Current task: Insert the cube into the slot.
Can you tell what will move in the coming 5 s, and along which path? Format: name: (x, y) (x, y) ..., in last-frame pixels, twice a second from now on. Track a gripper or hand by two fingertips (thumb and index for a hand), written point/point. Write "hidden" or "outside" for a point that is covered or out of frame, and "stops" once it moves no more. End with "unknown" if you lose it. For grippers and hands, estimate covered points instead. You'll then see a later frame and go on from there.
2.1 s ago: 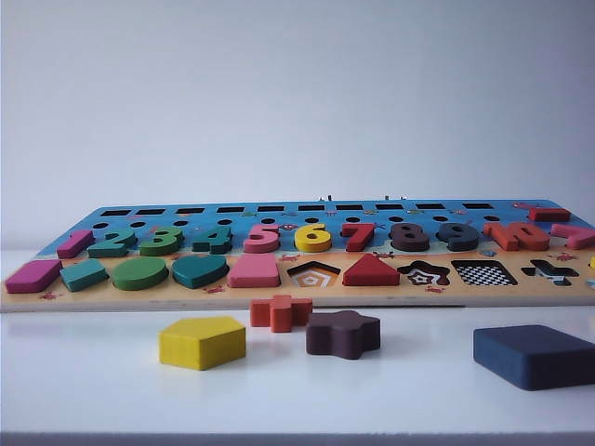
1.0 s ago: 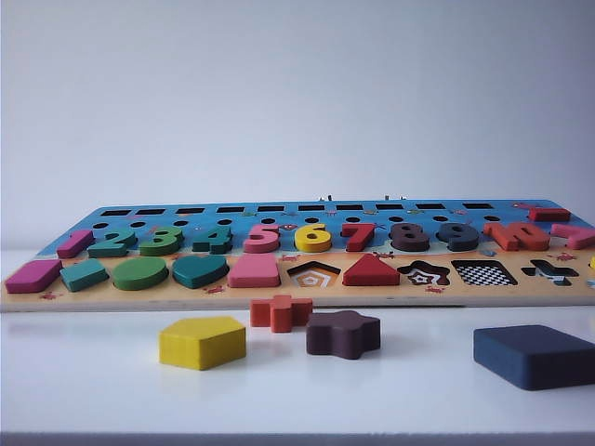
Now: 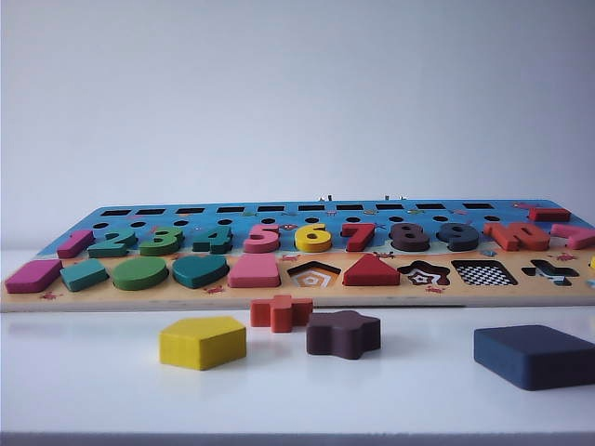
dark blue square block: (539, 356) (539, 356) (539, 356) (539, 356) (539, 356) (541, 357) (442, 230) (484, 212) (490, 232) (479, 252) (483, 253)
robot's right gripper: outside outside (464, 235)/(582, 283) (469, 327)/outside (463, 363)/(573, 380) (484, 366)/(556, 377) (400, 219)/(454, 229) (448, 219)/(498, 225) (460, 239)/(508, 244) (450, 265)/(497, 268) (454, 265)/(500, 268)

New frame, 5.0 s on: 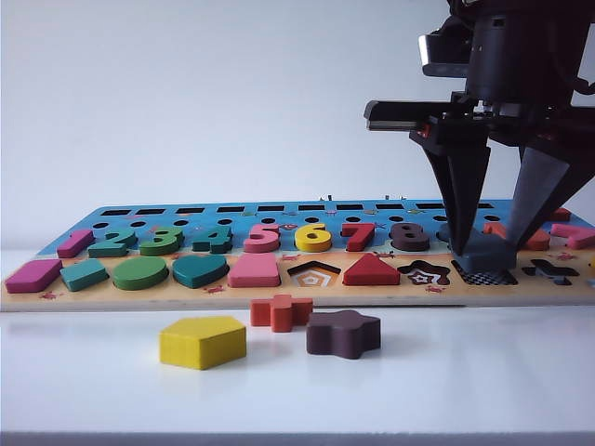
dark blue square block: (483, 253) (482, 254) (482, 254) (484, 255) (487, 260) (485, 266) stops
robot's right gripper: (454, 265)/(500, 268) (451, 265)/(498, 269) (452, 266)/(498, 269) (453, 266)/(500, 270) (458, 272)/(504, 277) (453, 276)/(500, 281) (435, 271)/(503, 279) (427, 226)/(510, 240) outside/(521, 33) outside/(498, 1) (458, 68)/(496, 112)

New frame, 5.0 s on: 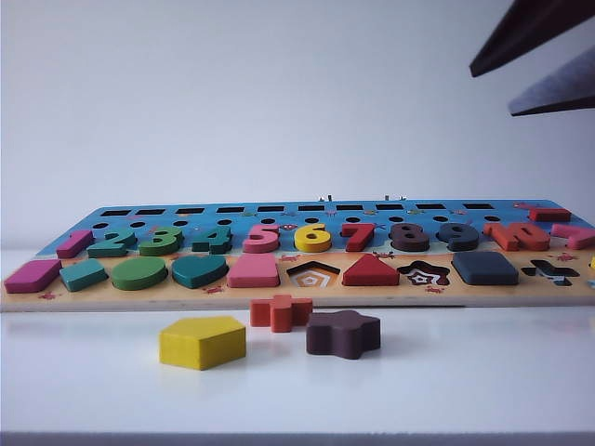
robot's right gripper: (469, 73)/(506, 117) (532, 136)/(568, 174) outside outside outside outside outside outside outside stops

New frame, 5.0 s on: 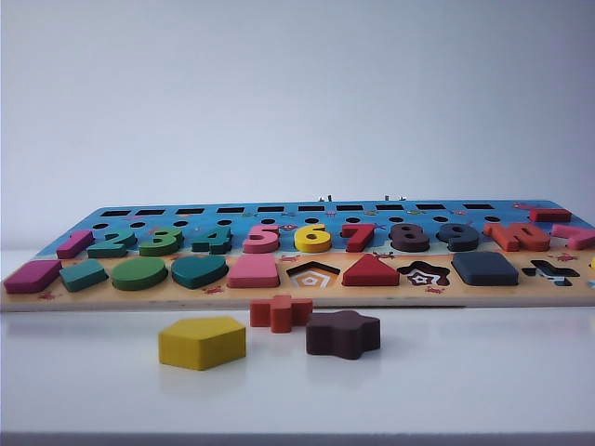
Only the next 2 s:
human hand: outside outside outside (547, 197)/(509, 198) (521, 198)/(508, 199)

